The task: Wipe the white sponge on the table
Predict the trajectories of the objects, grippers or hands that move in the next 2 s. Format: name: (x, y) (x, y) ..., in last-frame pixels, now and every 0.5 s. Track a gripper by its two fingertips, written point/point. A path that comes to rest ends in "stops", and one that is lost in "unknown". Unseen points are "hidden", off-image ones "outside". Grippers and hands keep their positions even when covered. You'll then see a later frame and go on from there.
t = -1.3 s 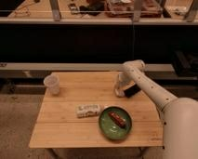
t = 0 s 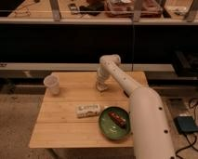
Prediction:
white sponge: (102, 88) (109, 94) (115, 95) (116, 90) (113, 87)
robot's right gripper: (98, 85)/(97, 84) (99, 94)/(98, 94) (114, 89)/(113, 89) (113, 84)/(112, 84) (106, 81)/(105, 81)

